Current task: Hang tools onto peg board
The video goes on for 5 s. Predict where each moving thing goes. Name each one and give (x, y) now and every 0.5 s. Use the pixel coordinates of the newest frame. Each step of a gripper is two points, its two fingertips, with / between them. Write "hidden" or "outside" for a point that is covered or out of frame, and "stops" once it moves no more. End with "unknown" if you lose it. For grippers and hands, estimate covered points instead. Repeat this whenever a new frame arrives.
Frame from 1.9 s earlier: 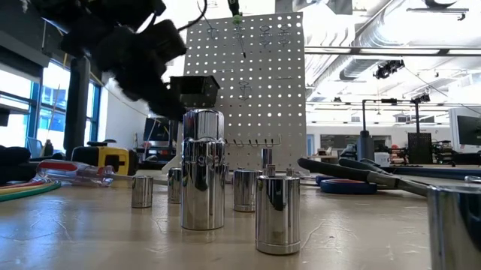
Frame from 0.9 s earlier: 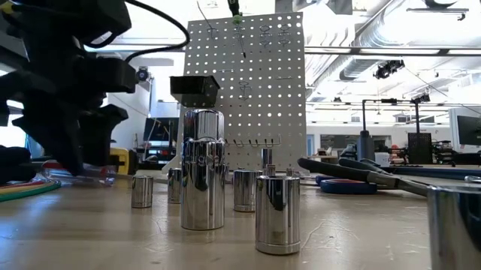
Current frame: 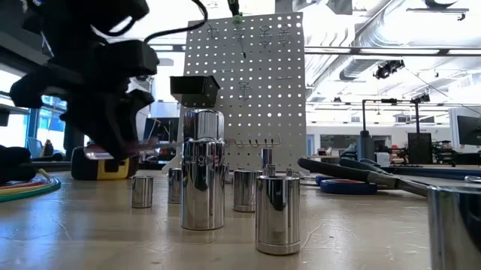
red and clear handled screwdriver: (140, 149) (172, 102) (186, 71) (185, 71) (186, 71) (185, 70) hidden hidden hidden hidden hidden
robot's left gripper: (137, 154)/(128, 156) (170, 105)/(162, 106) (177, 81)/(170, 83) (179, 80)/(172, 82) (185, 76)/(179, 79) (182, 78)/(174, 82) (183, 56)/(178, 62) outside outside outside outside
robot's right gripper: outside outside (264, 25)/(261, 37) (230, 62)/(230, 76) (225, 76)/(225, 84) (224, 79)/(224, 79) (237, 36)/(237, 36) (247, 2)/(247, 3) outside outside outside

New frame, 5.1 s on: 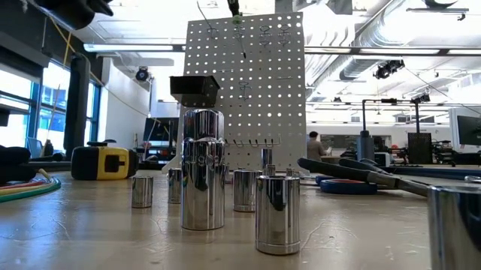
red and clear handled screwdriver: hidden hidden hidden hidden hidden (248, 3) (249, 7) (249, 4) (263, 1) (280, 1) (287, 1)
robot's left gripper: outside outside outside outside outside outside outside outside outside (233, 28)/(238, 17) (239, 41)/(243, 32)

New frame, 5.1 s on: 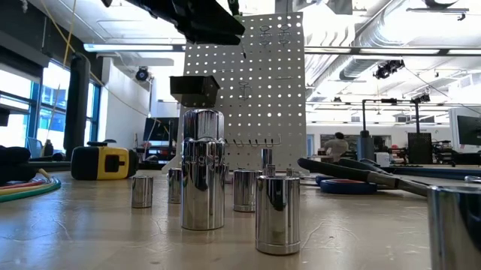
red and clear handled screwdriver: (287, 2) (283, 3) (284, 9) (283, 15) (283, 19) (283, 20) (283, 20) (283, 20) (283, 20) hidden hidden
robot's left gripper: (239, 42)/(243, 32) (239, 43)/(243, 34) (237, 45)/(241, 36) (236, 48)/(240, 39) (232, 56)/(235, 48) (220, 75)/(219, 69) (227, 136)/(217, 137) (223, 148)/(213, 151) (198, 168)/(188, 173) (192, 140)/(183, 141) (185, 129)/(177, 127)
robot's right gripper: outside outside outside (271, 6)/(275, 9) (273, 1)/(277, 4) outside outside outside/(290, 2) (299, 49)/(290, 57) (286, 122)/(277, 126) (271, 179)/(267, 179)

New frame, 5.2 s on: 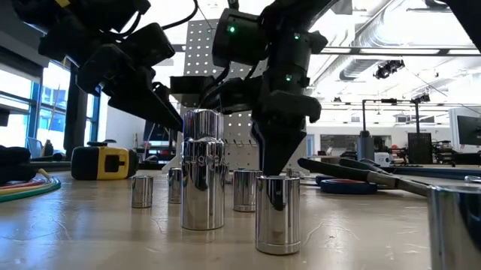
red T-handle hex key: (248, 178) (246, 166) (232, 113) (228, 80) (223, 72) (221, 64) (222, 54) (220, 43) (218, 29) (224, 17) (233, 20)
robot's left gripper: (186, 129)/(177, 127) (187, 127)/(181, 126) (204, 97)/(209, 94) (211, 66)/(221, 59) (209, 66)/(221, 57) (216, 62)/(220, 59) (219, 54)/(221, 53) (216, 36)/(218, 35) (213, 32)/(215, 31) (221, 14)/(222, 14) (231, 19)/(232, 20)
robot's right gripper: (268, 187)/(265, 186) (262, 183)/(262, 183) (236, 112)/(236, 112) (230, 80)/(230, 80) (224, 72)/(224, 72) (223, 69)/(223, 69) (225, 67)/(225, 67) (229, 49)/(229, 49) (248, 38)/(248, 38) (278, 21)/(278, 21) (299, 36)/(299, 36)

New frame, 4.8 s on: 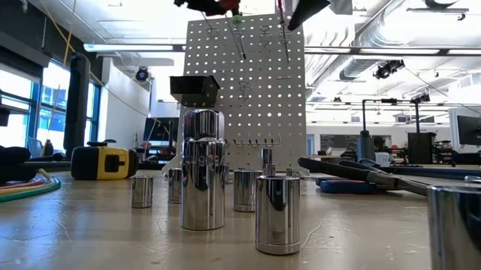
red and clear handled screwdriver: (283, 20) (287, 21) (289, 21) (289, 20) (288, 18) (286, 17) (288, 17) (291, 17) stops
red T-handle hex key: (228, 15) (241, 27) (242, 32) (236, 32) (228, 25) (225, 25) (227, 29) (229, 31) (224, 24) (207, 6) (194, 2)
white pegboard: (243, 94) (249, 96) (251, 95) (250, 94) (248, 93) (248, 92) (250, 92) stops
robot's left gripper: (224, 13)/(225, 13) (241, 29)/(241, 29) (238, 35)/(238, 36) (234, 37)/(234, 37) (223, 22)/(222, 22) (223, 26)/(223, 26) (230, 38)/(230, 39) (228, 32)/(227, 34) (226, 28)/(226, 30) outside/(205, 0) outside
robot's right gripper: (291, 31)/(291, 31) (306, 38)/(306, 38) (320, 63)/(320, 63) (319, 61)/(319, 61) (322, 60)/(322, 60) stops

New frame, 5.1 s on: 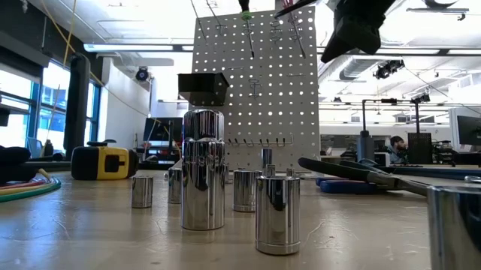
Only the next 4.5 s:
red T-handle hex key: (191, 2) (194, 17) (198, 19) (206, 31) (219, 43) (225, 46) (225, 46) (225, 46) (224, 45) (225, 41)
robot's left gripper: outside (194, 21)/(193, 20) (197, 19)/(195, 18) (207, 33)/(205, 32) (220, 41)/(219, 42) (222, 47)/(221, 47) stops
robot's right gripper: (323, 61)/(323, 61) (308, 42)/(308, 42) outside/(258, 2) outside (294, 8)/(297, 13) (250, 26)/(252, 31) (234, 22)/(236, 28) (229, 26)/(231, 30) (230, 28)/(231, 30) (230, 24)/(231, 25)

